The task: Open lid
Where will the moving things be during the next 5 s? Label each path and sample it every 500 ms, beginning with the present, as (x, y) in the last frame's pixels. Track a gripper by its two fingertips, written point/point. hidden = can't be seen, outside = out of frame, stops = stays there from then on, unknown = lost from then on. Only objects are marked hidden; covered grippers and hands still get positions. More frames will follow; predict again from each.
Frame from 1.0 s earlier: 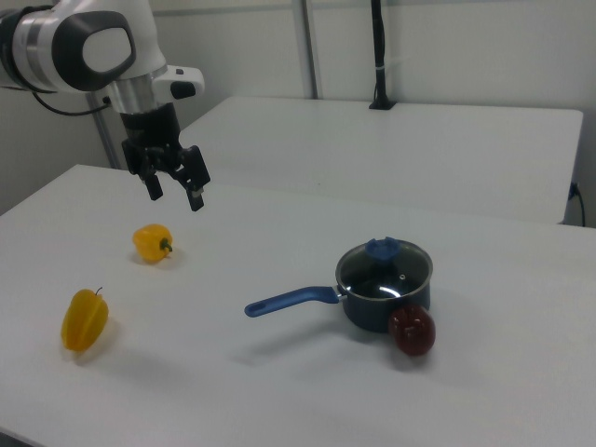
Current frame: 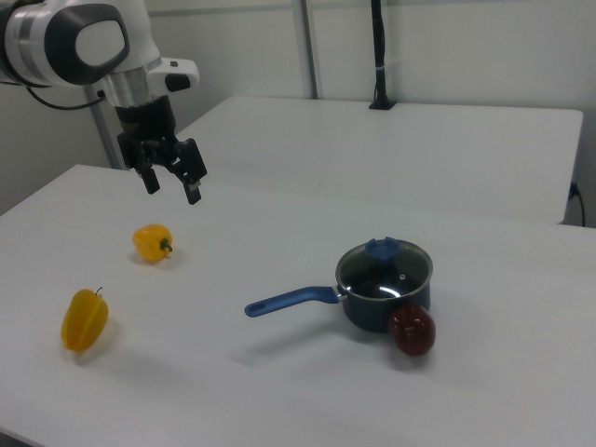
glass lid with blue knob: (384, 267) (384, 267) (384, 267) (384, 267) (384, 267) (384, 267) (382, 263) (378, 253) (336, 246) (240, 244) (211, 276)
gripper: (195, 202)/(157, 193) (202, 197)/(164, 188) (266, 192)/(232, 178) (347, 212)/(318, 190) (382, 244)/(356, 221) (391, 258)/(365, 235) (391, 262)/(367, 240) (390, 259)/(372, 243) (349, 228)/(331, 215) (246, 237)/(228, 226) (217, 268)/(199, 259)

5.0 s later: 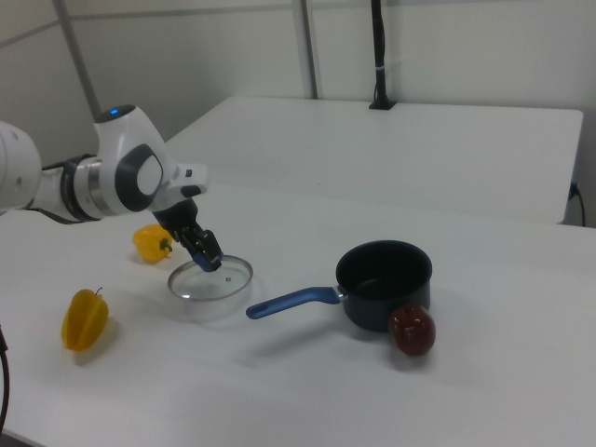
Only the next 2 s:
glass lid with blue knob: (210, 276) (220, 273) (229, 271) stops
gripper: (216, 268)/(199, 259) (229, 269)/(211, 260) (239, 260)/(214, 248) (222, 246)/(191, 244) (182, 220)/(142, 215)

